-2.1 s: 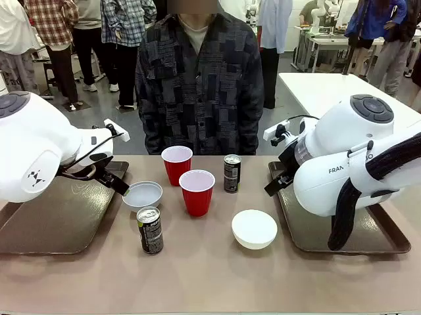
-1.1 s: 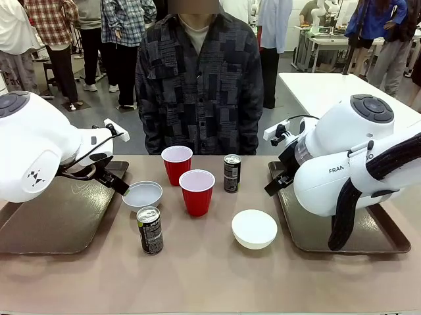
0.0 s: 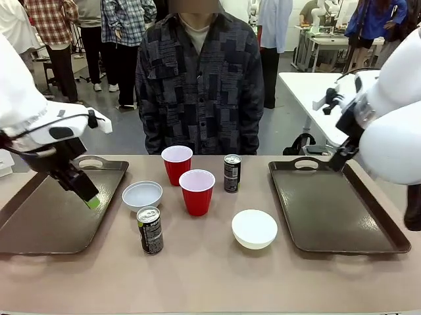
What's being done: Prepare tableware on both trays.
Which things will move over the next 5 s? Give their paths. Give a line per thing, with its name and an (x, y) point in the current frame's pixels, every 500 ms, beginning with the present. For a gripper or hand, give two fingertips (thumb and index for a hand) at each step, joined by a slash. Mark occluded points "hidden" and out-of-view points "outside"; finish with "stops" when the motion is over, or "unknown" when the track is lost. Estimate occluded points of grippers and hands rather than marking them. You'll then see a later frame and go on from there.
hand on the left: outside outside outside outside outside outside outside outside outside (159, 143)/(150, 153) (173, 151)/(161, 170)
robot's left gripper: (95, 205)/(73, 188) (92, 201)/(69, 183) (92, 203)/(69, 185) (83, 214)/(61, 197) (79, 194)/(58, 187) (20, 158)/(8, 176) outside outside outside stops
robot's right gripper: (354, 144)/(333, 167) (367, 143)/(345, 167) (366, 144)/(345, 168) (346, 191)/(326, 213) (350, 188)/(331, 202) (380, 179)/(378, 167) (385, 185)/(384, 170) (398, 185)/(396, 169) stops

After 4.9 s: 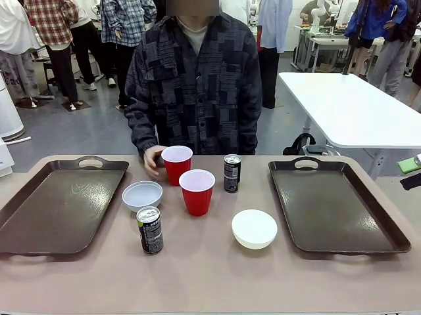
red plastic cup: (177, 165) (180, 164) (186, 94) (186, 81) (143, 113) (78, 157) (52, 175) stops
white bowl: (254, 228) (254, 228) (254, 228) (254, 228) (254, 228) (254, 228) (254, 228) (254, 228) (251, 225) (254, 216) (274, 204)
hand on the left: (169, 150)/(158, 171) (187, 156)/(172, 169) (170, 105)/(205, 106) (172, 85)/(199, 91) (141, 107)/(141, 120) (82, 149)/(92, 161) outside outside outside outside outside
robot's right gripper: (403, 185)/(400, 168) (365, 177)/(349, 167) (320, 186)/(291, 186) (322, 184)/(294, 182) (308, 205)/(277, 214) (296, 212)/(265, 219) (282, 219)/(261, 222) (272, 222)/(265, 223) (270, 223)/(269, 223) (269, 210)/(268, 210) (269, 183)/(267, 183)

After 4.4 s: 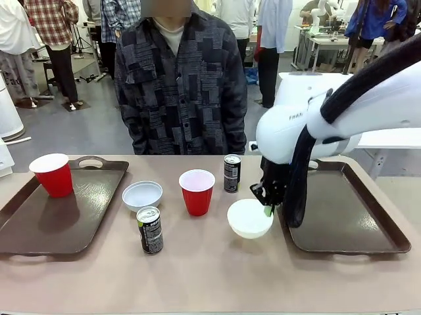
black drink can: (232, 173) (232, 173) (232, 173) (232, 173) (232, 173) (260, 166) (310, 161) (320, 172) stops
white bowl: (250, 219) (270, 206) (290, 194) (308, 183) (316, 182) (329, 178) (352, 190) (358, 211) (335, 206) (324, 212) (323, 215)
hand on the right: outside outside outside (231, 144)/(236, 147) (225, 161)/(234, 163) (250, 165)/(263, 164) (300, 164)/(317, 159) (299, 170)/(313, 167) (266, 156)/(272, 156) outside outside
robot's right gripper: (270, 215)/(268, 216) (268, 184)/(267, 184) (293, 184)/(292, 184) (328, 178)/(327, 178) (333, 176)/(332, 176) (349, 171)/(348, 171) (364, 191)/(363, 191) (385, 206)/(384, 206) (354, 202)/(353, 202) (351, 203)/(331, 205) (350, 202)/(332, 204)

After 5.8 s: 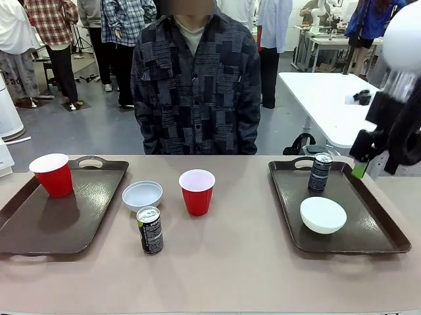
black drink can: (150, 230) (150, 230) (150, 230) (150, 230) (150, 230) (154, 192) (165, 96) (174, 46) (170, 56) (129, 119) (88, 171)
hand on the left: outside outside (154, 144)/(148, 150) (162, 180)/(138, 192) (166, 214)/(137, 226) (163, 185)/(151, 193) (159, 89)/(174, 94) (162, 41)/(188, 43) (159, 48)/(180, 51) (125, 108)/(128, 114) (96, 161)/(76, 170)
robot's left gripper: outside outside outside (27, 141)/(1, 152) (77, 142)/(47, 137) (106, 147)/(76, 137) (118, 151)/(88, 141) (77, 178)/(50, 163) (67, 178)/(39, 166) (88, 174)/(58, 165) (121, 167)/(90, 162)
robot's right gripper: (387, 172)/(358, 175) (387, 176)/(357, 178) (386, 177)/(357, 179) (381, 189)/(362, 174) (403, 193)/(390, 165) (406, 187)/(391, 161) (394, 186)/(377, 162) (397, 185)/(380, 160) stops

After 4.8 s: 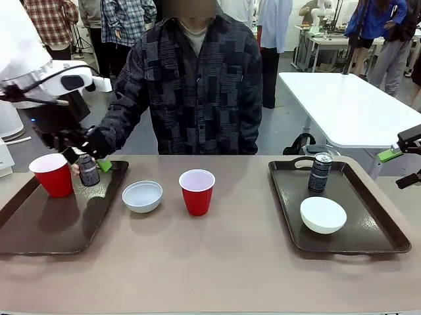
red plastic cup: (197, 192) (197, 192) (197, 192) (197, 192) (197, 192) (197, 192) (197, 192) (197, 192) (197, 192) (194, 192) (185, 121)
pale blue-grey bowl: (142, 196) (142, 196) (142, 196) (142, 196) (142, 196) (144, 197) (145, 197) (147, 190) (127, 173) (93, 176) (58, 182)
hand on the left: (92, 159)/(76, 168) (101, 165)/(76, 173) (135, 136)/(128, 142) outside outside outside outside outside outside outside outside
hand on the right: outside outside outside outside outside outside outside (224, 144)/(227, 149) (212, 169)/(227, 176) (189, 184)/(205, 198) (201, 122)/(172, 138)
robot's left gripper: (107, 168)/(77, 162) (133, 175)/(103, 172) (140, 182)/(110, 181) (141, 185)/(111, 185) (145, 192)/(117, 192) (141, 196)/(124, 196) (134, 198)/(130, 198) (130, 190)/(129, 190) (108, 172)/(106, 172) (75, 177)/(74, 177) (40, 185)/(38, 185)

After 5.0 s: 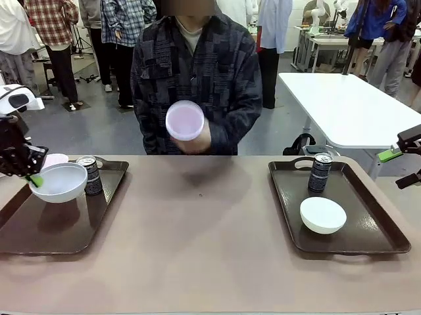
red plastic cup: (185, 121) (196, 65) (228, 107) (291, 167) (295, 177) stops
pale blue-grey bowl: (58, 182) (55, 184) (56, 201) (58, 216) stops
hand on the right: (201, 122)/(172, 138) (214, 72)/(178, 74) (234, 104)/(234, 111) (274, 163)/(307, 168) (277, 167)/(303, 168) (277, 147)/(287, 150) outside outside outside outside outside
robot's left gripper: (40, 185)/(38, 185) (35, 185)/(33, 185) (36, 200)/(34, 200) (40, 218)/(39, 218) (47, 219)/(29, 219) (50, 215)/(26, 213) (51, 205)/(16, 202) (51, 200)/(14, 195) (57, 190)/(20, 192) (61, 146)/(41, 173) (32, 126)/(25, 164)

